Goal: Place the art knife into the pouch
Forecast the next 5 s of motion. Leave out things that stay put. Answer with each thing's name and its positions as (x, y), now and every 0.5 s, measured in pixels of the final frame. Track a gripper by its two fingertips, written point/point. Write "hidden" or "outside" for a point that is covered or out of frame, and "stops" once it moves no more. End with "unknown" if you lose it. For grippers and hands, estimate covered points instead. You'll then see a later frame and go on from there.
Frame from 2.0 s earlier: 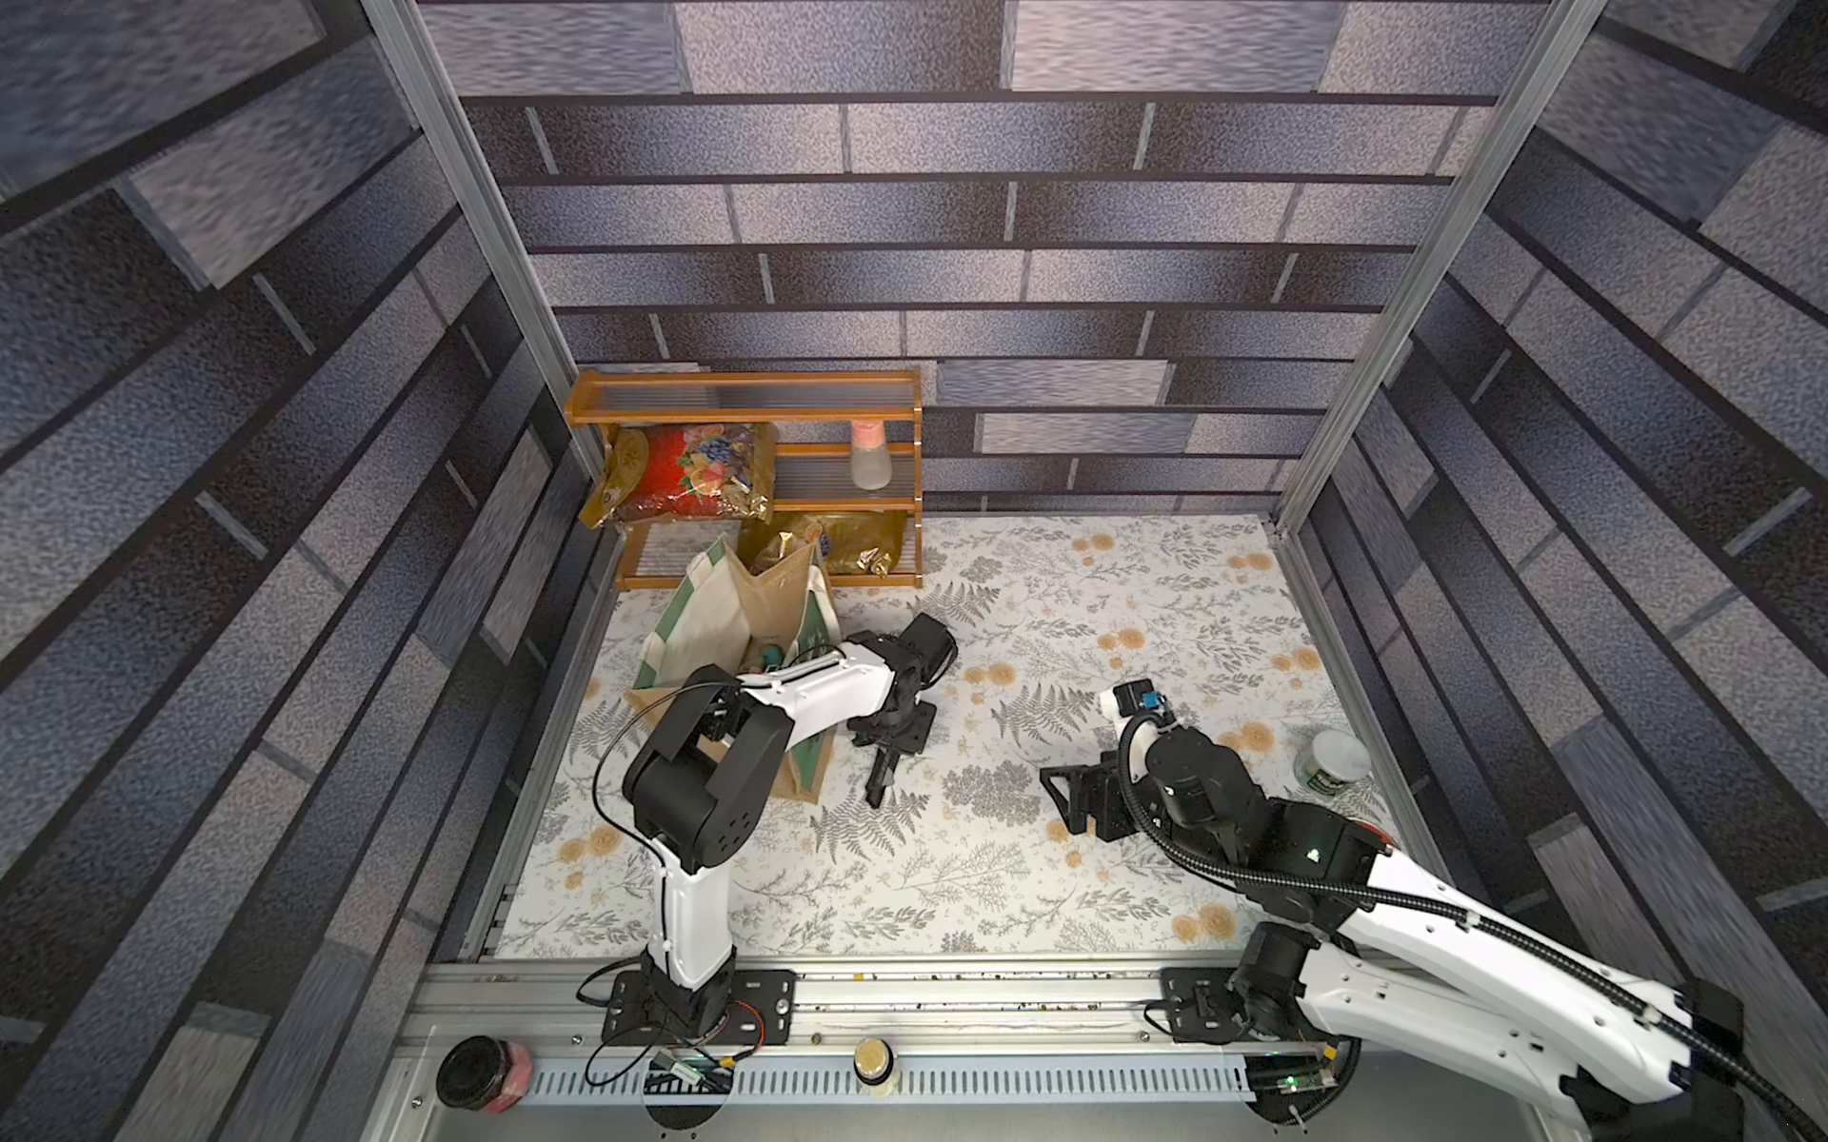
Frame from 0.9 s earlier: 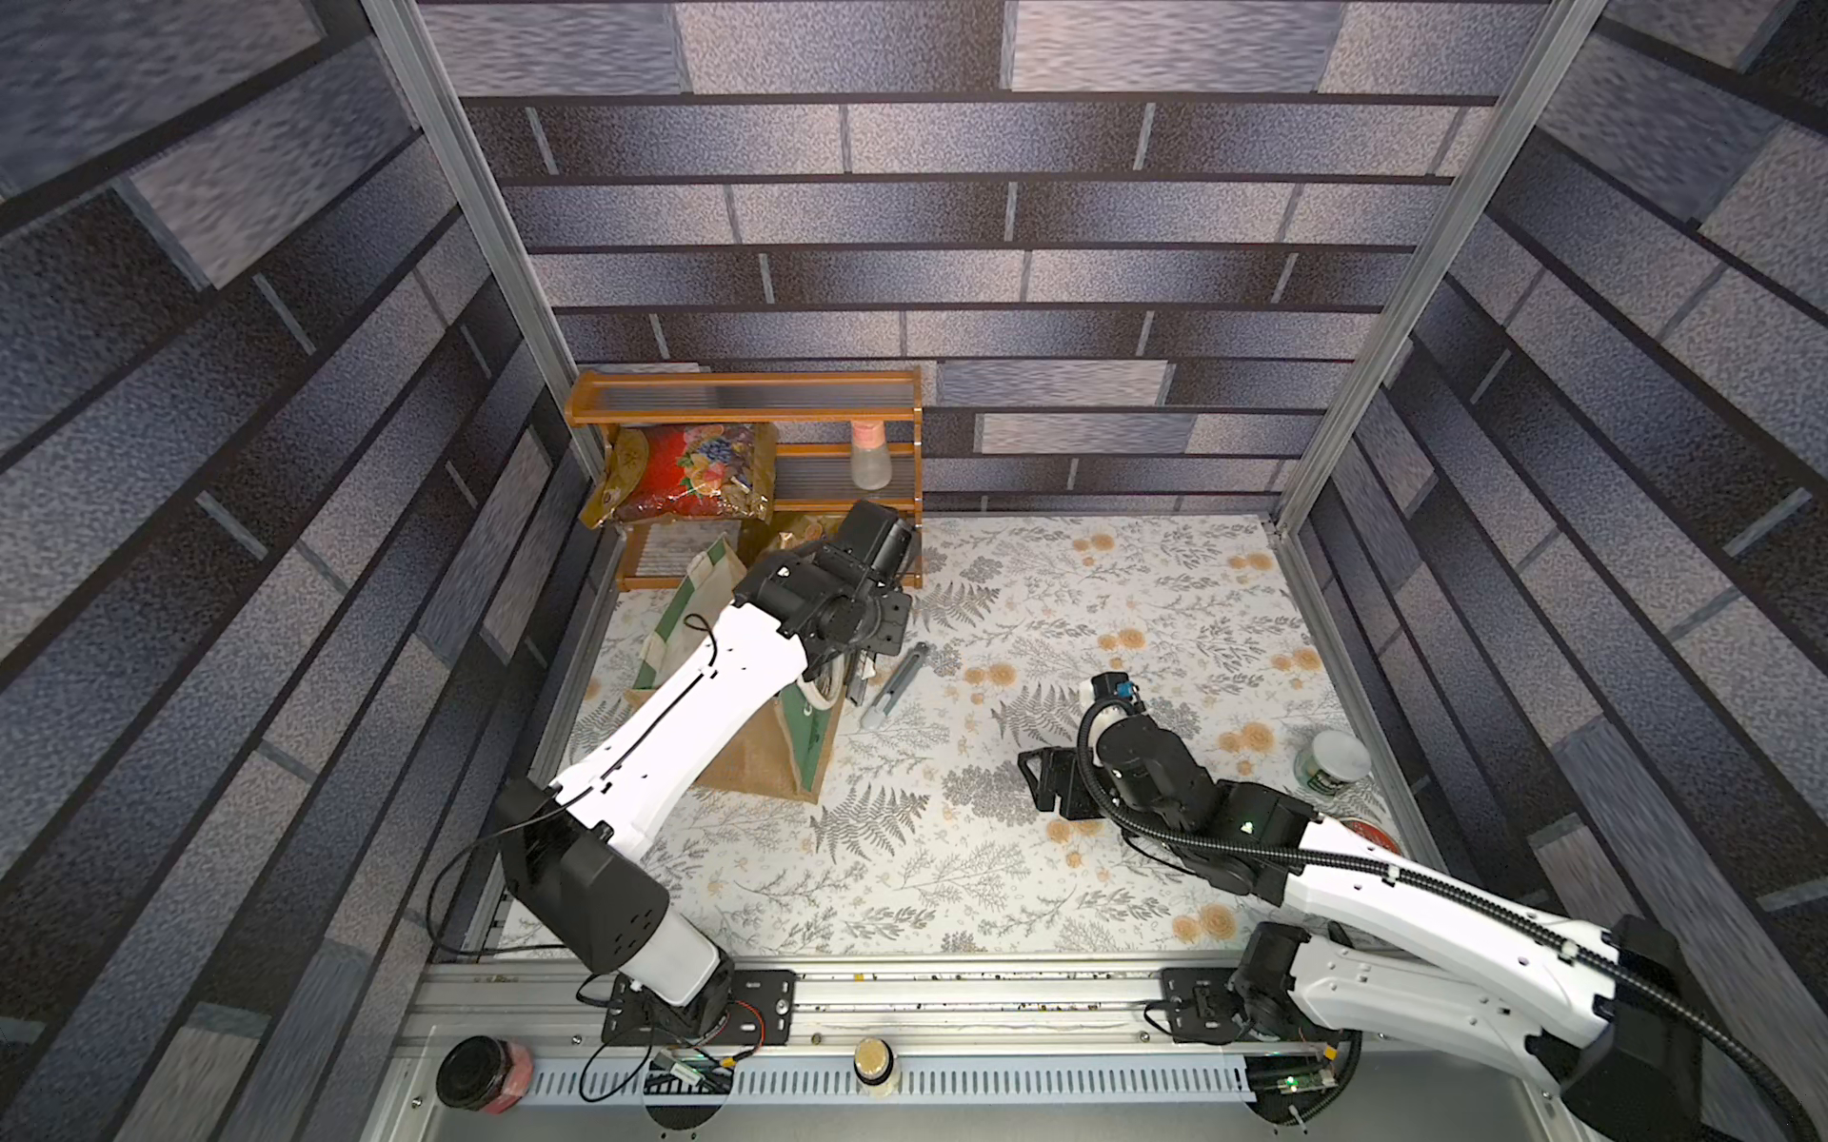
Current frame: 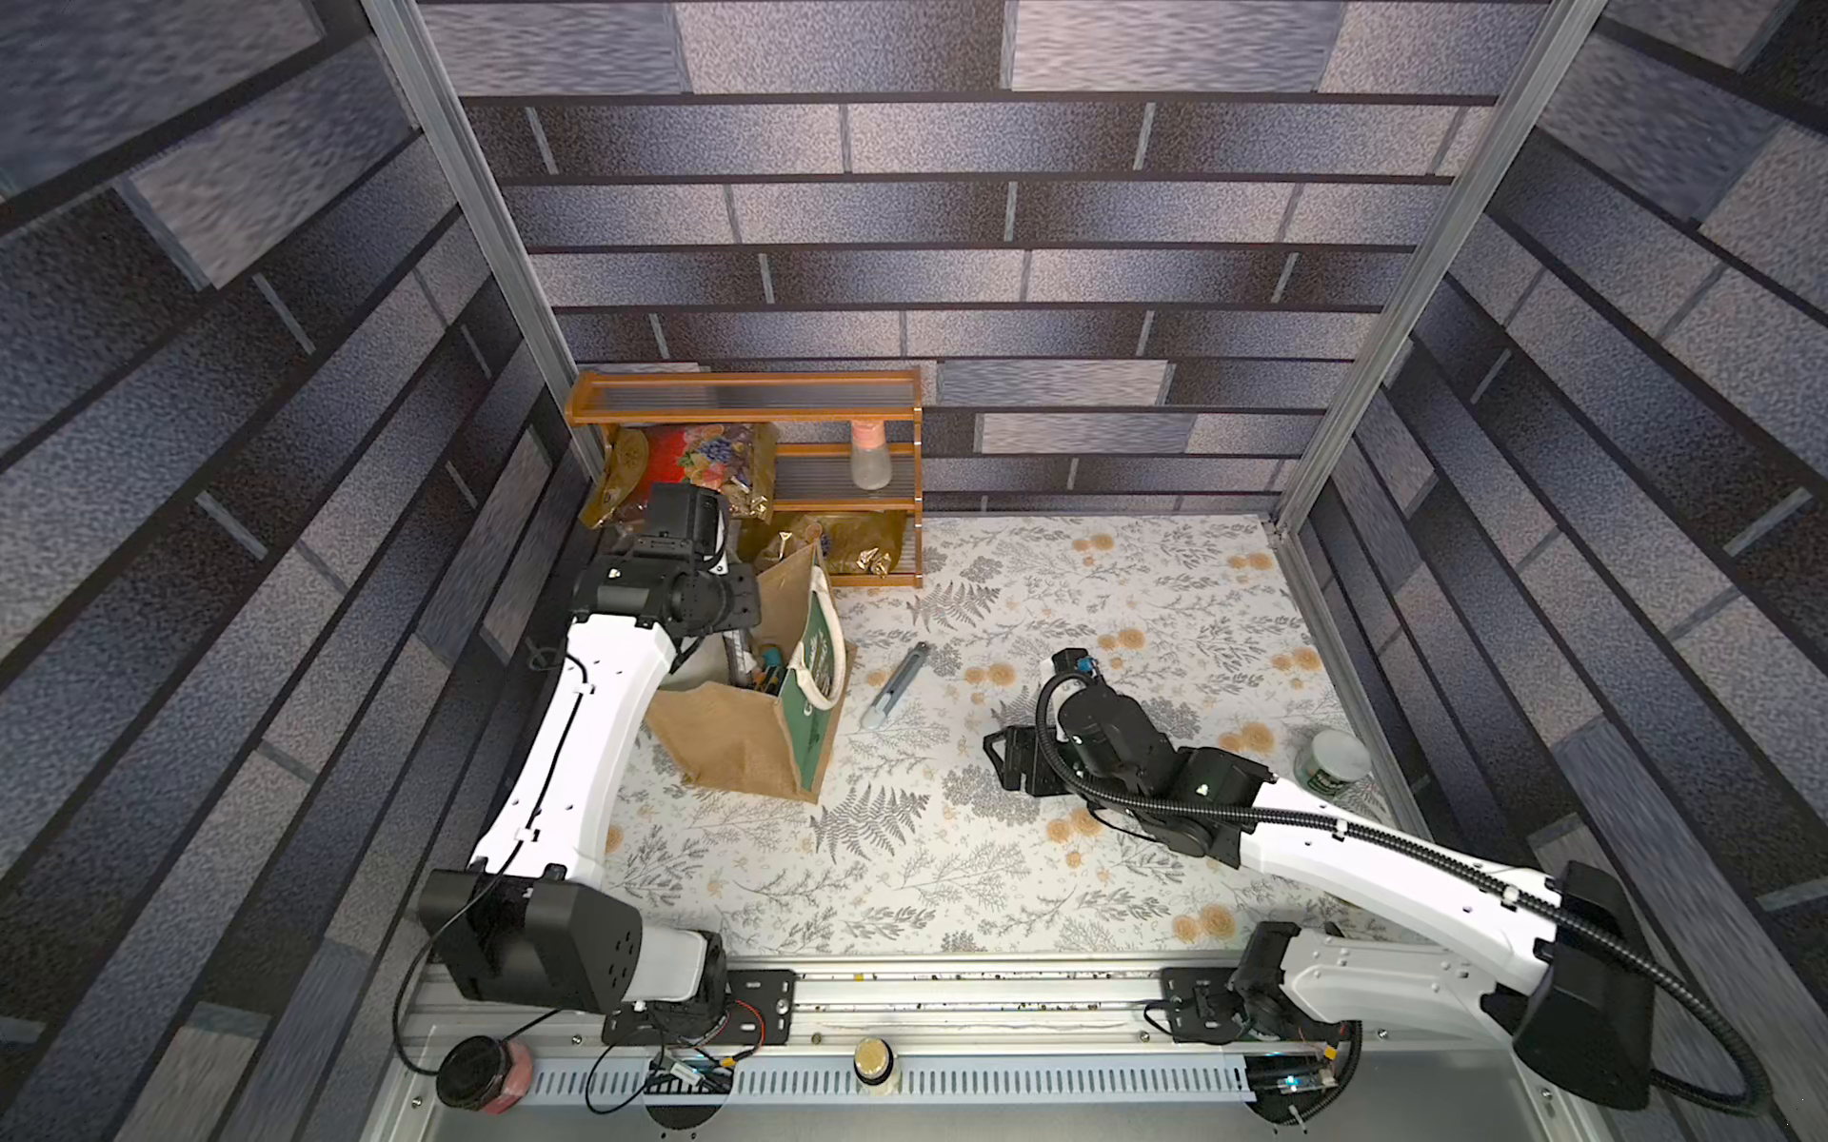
robot's left gripper: (713, 605)/(747, 600) (785, 577)/(866, 595) (873, 573)/(948, 600) (894, 586)/(961, 602) (893, 607)/(956, 621) (887, 641)/(934, 653) (868, 695)/(899, 704) (876, 703)/(894, 709) (877, 699)/(895, 704) (897, 670)/(916, 677) (910, 588)/(931, 595)
robot's right gripper: (986, 741)/(1042, 738) (998, 749)/(1062, 742) (1018, 756)/(1079, 745) (1030, 762)/(1091, 751) (1033, 768)/(1093, 757) (1035, 770)/(1095, 759) (1037, 769)/(1097, 759) (1037, 768)/(1098, 759) (1030, 772)/(1092, 764) (1026, 769)/(1088, 761) (1011, 752)/(1074, 740)

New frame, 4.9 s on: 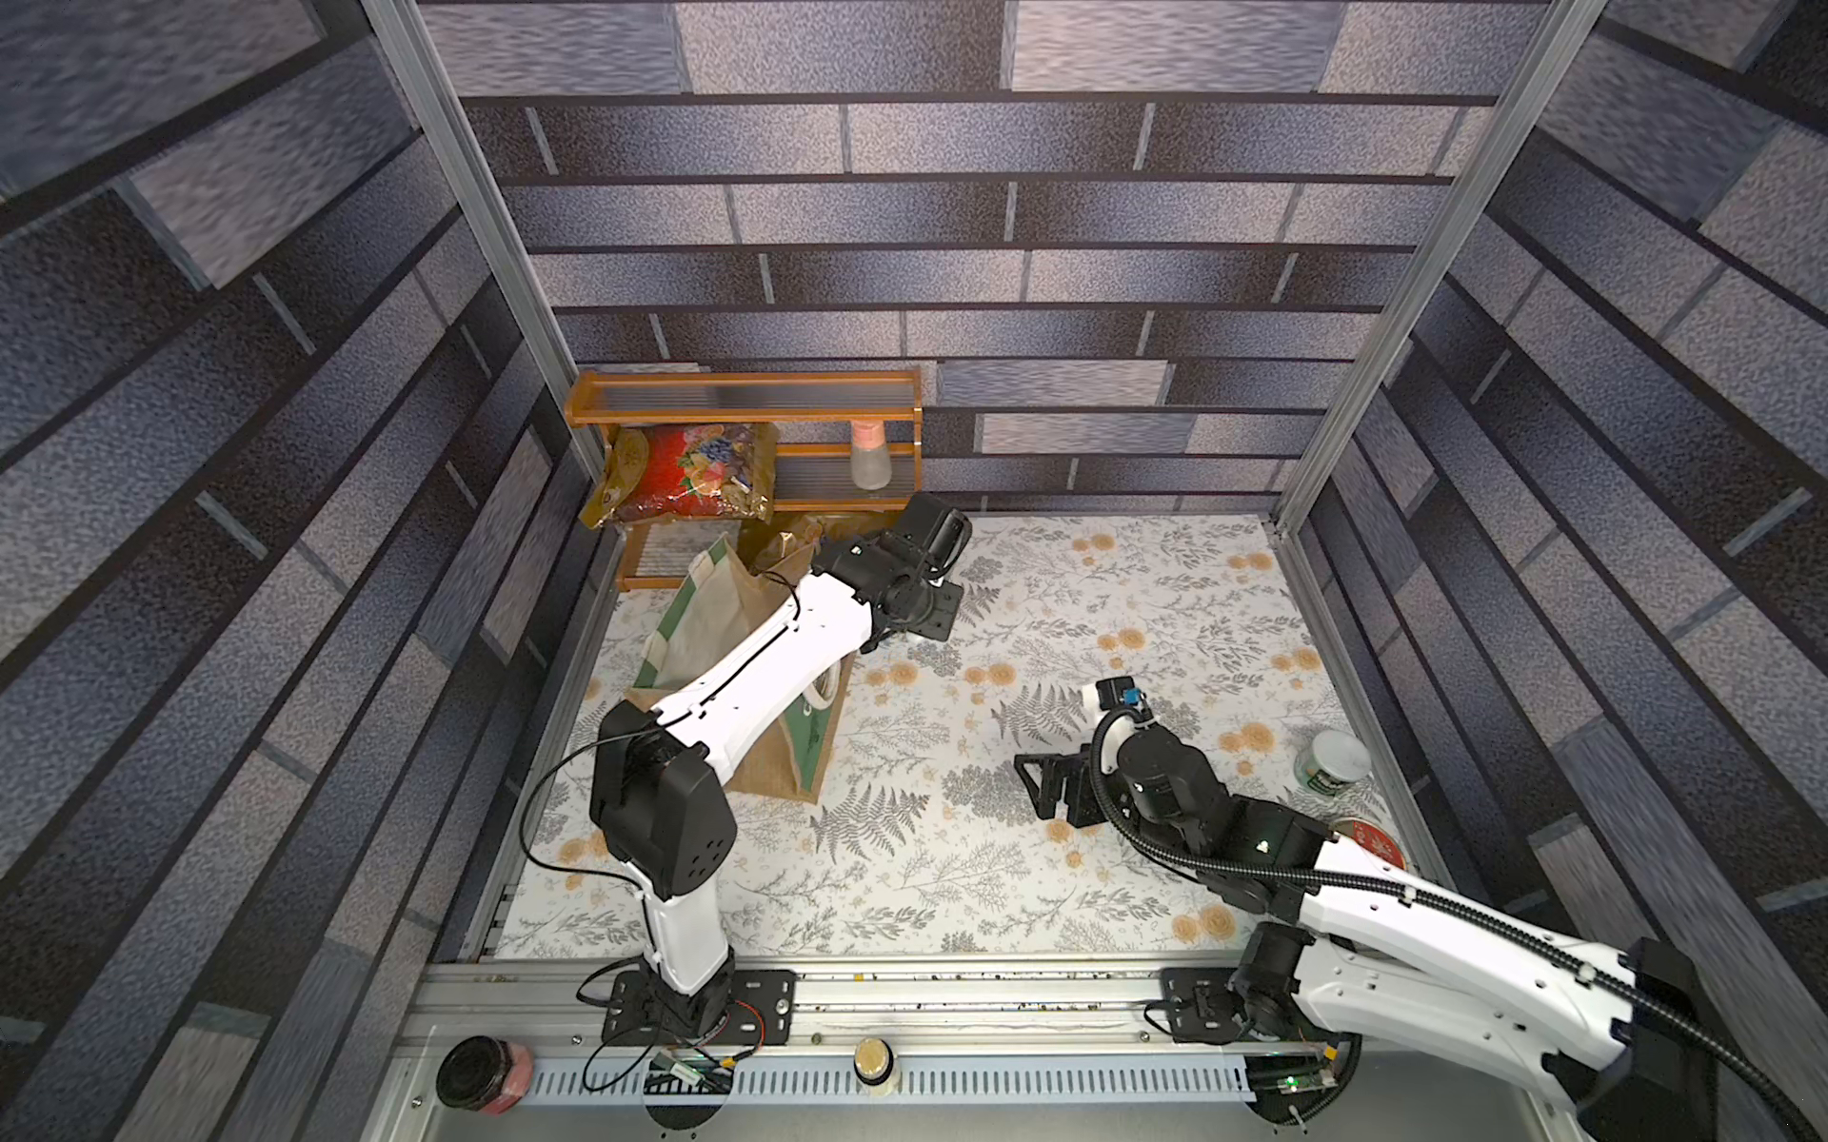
grey-blue art knife: hidden hidden (785, 543) (769, 650) (771, 669) (771, 671) hidden (845, 657) stops
brown and green tote pouch: (745, 674) (745, 674) (745, 674) (745, 674) (747, 674) (757, 675) (788, 676) (831, 657) stops
robot's left gripper: (914, 604)/(935, 611) (868, 548)/(891, 553) (750, 574)/(776, 571) (701, 612)/(777, 595) (622, 626)/(700, 591) (714, 646)/(776, 634) (814, 635)/(871, 631) (813, 607)/(883, 603) (614, 688)/(685, 643) (597, 754)/(657, 699) (647, 709)/(713, 679)
robot's right gripper: (1017, 759)/(1080, 749) (995, 743)/(1057, 727) (982, 734)/(1045, 714) (970, 722)/(1035, 702) (967, 708)/(1034, 689) (973, 707)/(1040, 689) (981, 709)/(1048, 691) (990, 703)/(1058, 688) (1039, 664)/(1112, 657) (1112, 652)/(1188, 657) (1191, 674)/(1269, 694)

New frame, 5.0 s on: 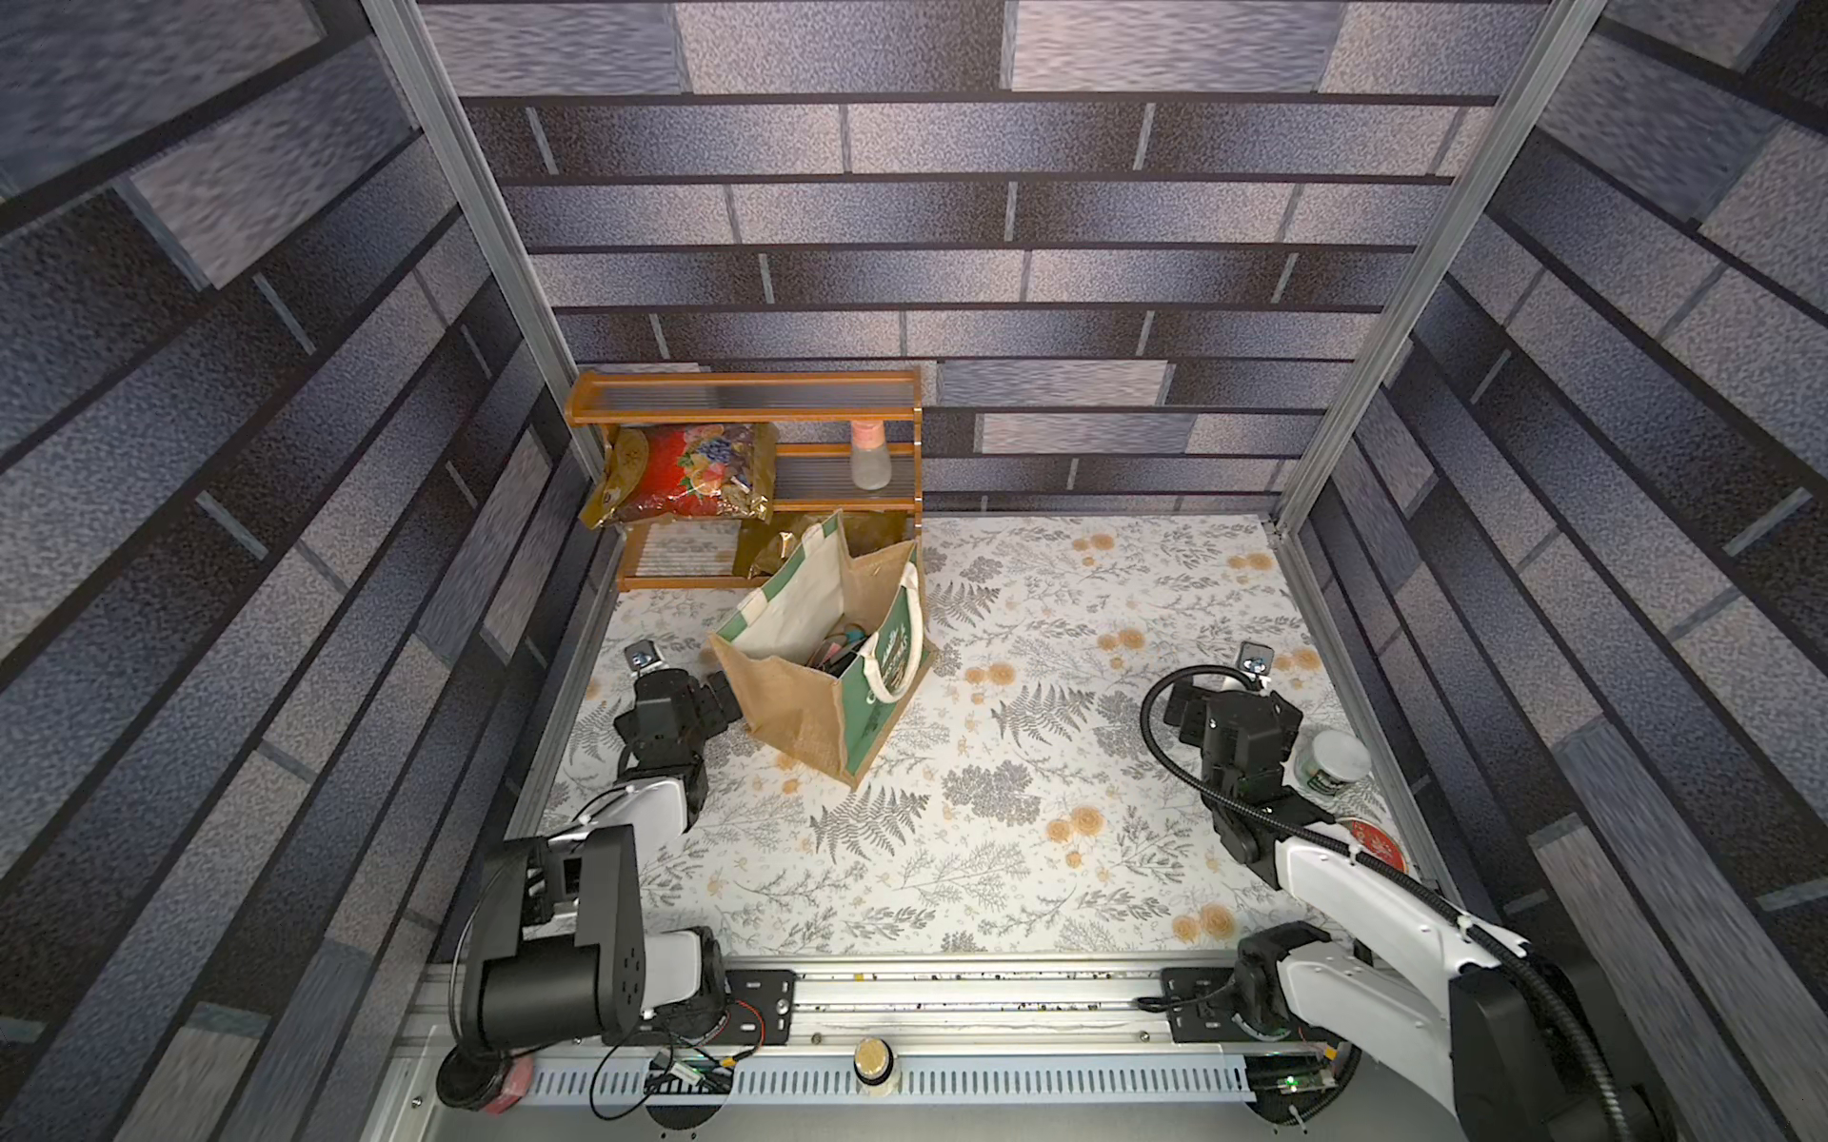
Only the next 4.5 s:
robot's left gripper: (647, 709)/(713, 679) (682, 680)/(749, 665) stops
robot's right gripper: (1191, 674)/(1269, 694) (1187, 664)/(1258, 679) (1157, 661)/(1226, 665) stops

